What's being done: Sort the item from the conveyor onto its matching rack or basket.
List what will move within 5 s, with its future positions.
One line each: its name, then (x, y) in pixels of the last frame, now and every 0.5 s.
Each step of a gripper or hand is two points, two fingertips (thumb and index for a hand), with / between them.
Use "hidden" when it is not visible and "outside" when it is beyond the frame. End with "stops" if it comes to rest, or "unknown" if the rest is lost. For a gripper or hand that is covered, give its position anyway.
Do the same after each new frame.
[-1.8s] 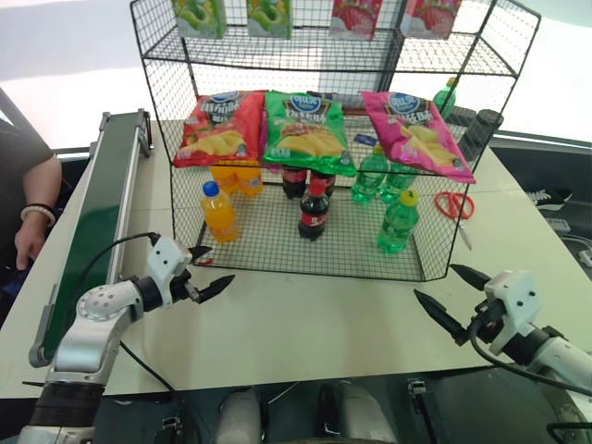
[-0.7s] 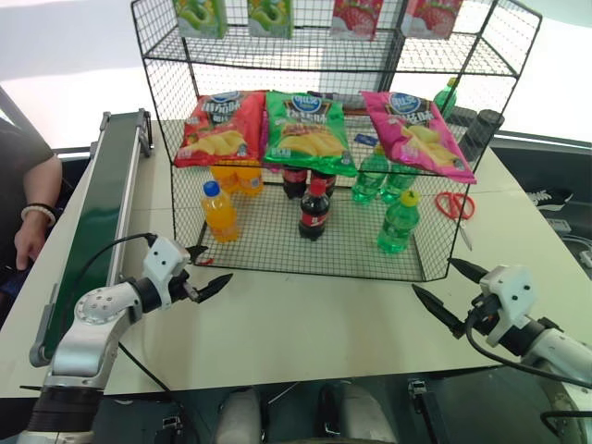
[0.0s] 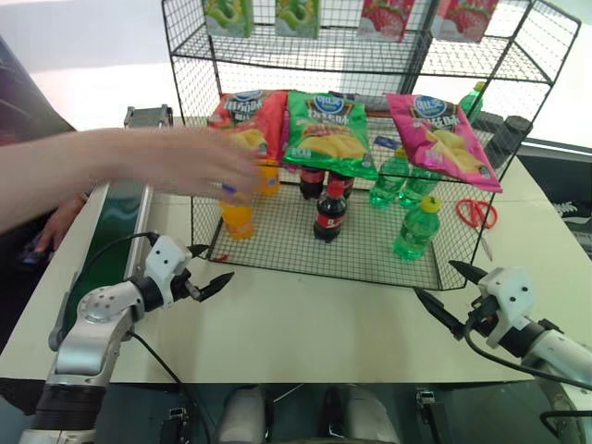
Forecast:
green soda bottle with yellow cap: (417, 228) (417, 228) (361, 228) (162, 153) (96, 95) (124, 95) (124, 106) (120, 116) (116, 130) (110, 144) (103, 162)
left gripper: (209, 245)/(234, 272) (207, 244)/(233, 269) (204, 247)/(231, 272) (192, 248)/(221, 272) (125, 245)/(163, 252) (78, 247)/(123, 241) (71, 251)/(116, 243) (73, 248)/(117, 241) (78, 246)/(123, 239) (76, 241)/(121, 234) (72, 241)/(118, 233)
right gripper: (413, 287)/(449, 261) (410, 286)/(445, 260) (407, 284)/(442, 258) (398, 278)/(431, 253) (374, 276)/(404, 248) (345, 279)/(373, 248) (320, 286)/(345, 252) (305, 293)/(328, 257) (302, 288)/(327, 253) stops
hand on the left: (56, 245)/(37, 252) outside (57, 241)/(43, 248) (55, 247)/(35, 252) (50, 251)/(29, 254) (47, 252)/(25, 252) (47, 251)/(29, 249) (45, 249)/(28, 245) (29, 253)/(5, 235) (20, 255)/(0, 231) (30, 251)/(15, 234)
hand on the right: (242, 200)/(262, 180) (375, 206)/(391, 195) (367, 199)/(385, 194) (146, 116)/(168, 109) (77, 66)/(92, 55) (72, 74)/(86, 62) (33, 81)/(50, 68) outside outside outside outside

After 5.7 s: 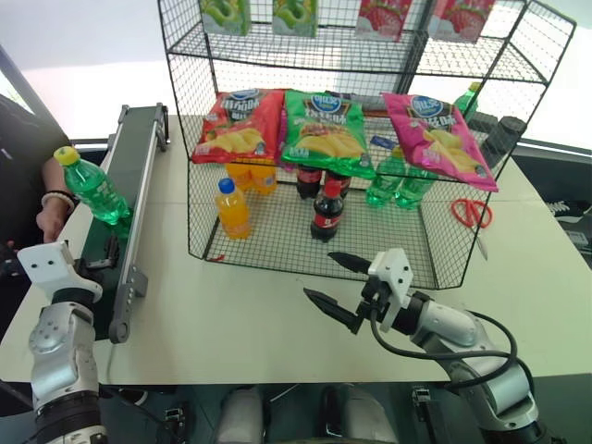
green soda bottle with yellow cap: (93, 188) (86, 208) (77, 225) (117, 220) (217, 216) (301, 245) (342, 245) (380, 236) (404, 228) (403, 223) (402, 220)
left gripper: (66, 241)/(113, 233) (63, 240)/(110, 232) (64, 239)/(107, 232) (110, 228)/(144, 231) (207, 222)/(236, 242) (291, 240)/(307, 274) (303, 242)/(317, 277) (291, 237)/(307, 273) (288, 232)/(307, 268) (292, 233)/(310, 270) (294, 234)/(312, 272)
right gripper: (302, 288)/(327, 253) (302, 288)/(327, 253) (302, 289)/(327, 254) (305, 285)/(329, 250) (307, 275)/(332, 239) (303, 266)/(333, 230) (325, 254)/(358, 227) (362, 238)/(397, 224) (386, 226)/(424, 221) stops
hand on the left: (49, 243)/(43, 238) (50, 243)/(42, 241) (51, 242)/(42, 243) (50, 245)/(38, 248) (44, 247)/(30, 256) (38, 244)/(24, 259) (38, 243)/(24, 261) (38, 244)/(24, 262) (35, 249)/(23, 266) (31, 253)/(21, 271) (28, 256)/(19, 274)

